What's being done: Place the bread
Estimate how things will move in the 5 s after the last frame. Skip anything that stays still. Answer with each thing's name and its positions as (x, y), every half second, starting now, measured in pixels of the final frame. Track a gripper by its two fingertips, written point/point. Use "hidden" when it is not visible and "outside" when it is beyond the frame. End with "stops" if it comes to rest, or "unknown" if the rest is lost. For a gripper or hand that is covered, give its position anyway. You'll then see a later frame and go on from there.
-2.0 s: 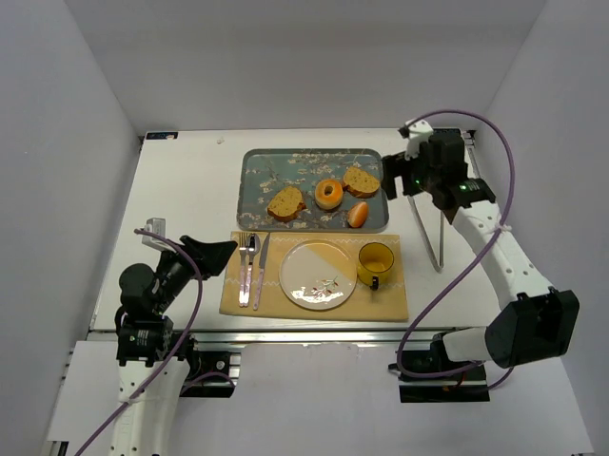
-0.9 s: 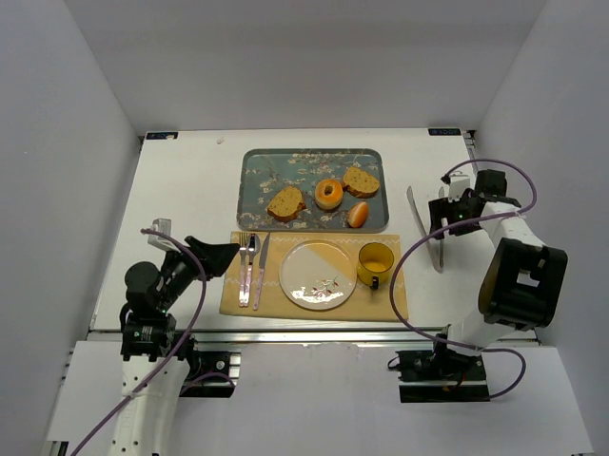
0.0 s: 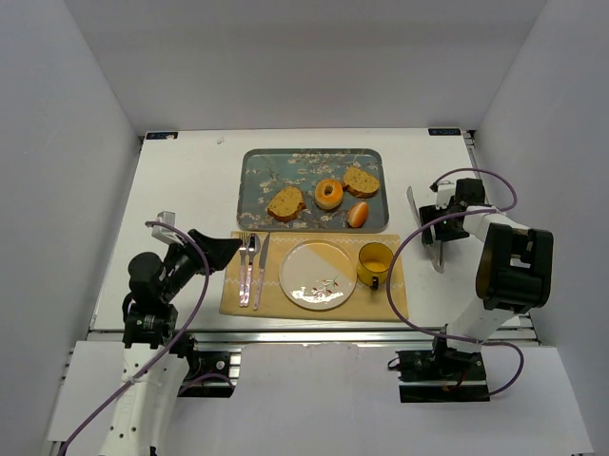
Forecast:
metal tongs: (430, 228) (431, 224) (420, 197) (374, 182) (356, 186) (350, 195) (350, 201) (354, 209) (354, 209) (354, 213) (351, 246)
bagel: (328, 194) (328, 194) (328, 194) (328, 194) (328, 194) (328, 194) (328, 194) (328, 194) (328, 193) (317, 194) (310, 234)
robot's right gripper: (423, 240)/(446, 236) (428, 237)/(439, 236) (426, 223)/(429, 223) (374, 199)/(379, 196) (362, 201)/(368, 196) (356, 205)/(363, 196) (356, 211)/(363, 201) (361, 219)/(368, 208) (364, 214)/(367, 209) (366, 223)/(369, 217) (365, 277)/(365, 271)

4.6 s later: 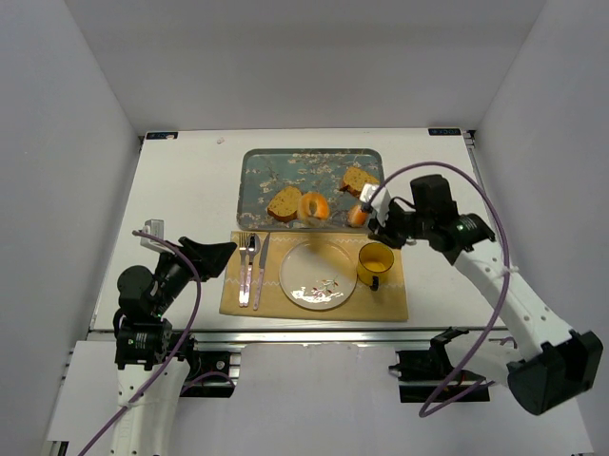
metal tongs: (354, 229) (350, 251) (347, 273) (356, 248) (367, 222) (379, 195) (381, 194) (381, 196) (381, 195) (373, 201) (364, 228)
bagel: (313, 209) (309, 241) (304, 273) stops
seeded bread slice: (361, 181) (361, 181) (361, 181) (361, 181) (361, 181) (361, 181) (361, 181) (360, 181) (357, 178) (341, 182) (318, 207)
robot's right gripper: (368, 236)/(370, 230) (363, 279)/(364, 273) (361, 283)/(362, 270) (360, 214)/(365, 207) (379, 200)/(385, 194) (387, 199)/(394, 192) (385, 201)/(393, 194) (387, 204)/(394, 198) (389, 205)/(392, 202) (384, 195)/(387, 192) (372, 244)/(373, 240)

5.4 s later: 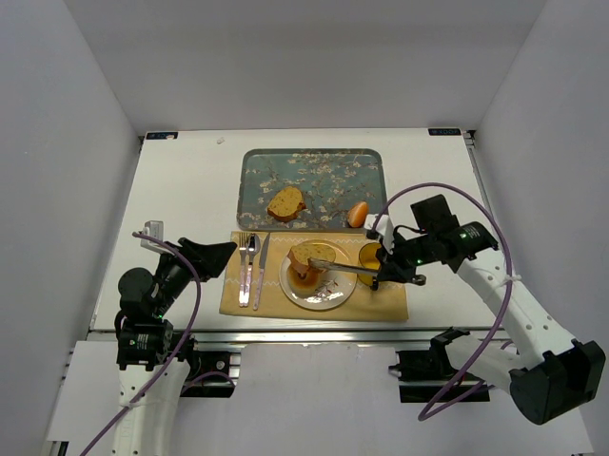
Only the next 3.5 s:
metal tongs: (364, 271) (364, 273) (362, 271) (360, 264) (386, 216) (441, 210) (445, 223) (443, 225)
robot's right gripper: (376, 278)/(377, 273) (375, 279)/(376, 274) (374, 282)/(376, 271) (371, 271)/(374, 261) (385, 228)/(388, 225) (445, 215)/(449, 215) (438, 235)/(453, 236) (442, 224)/(469, 221)

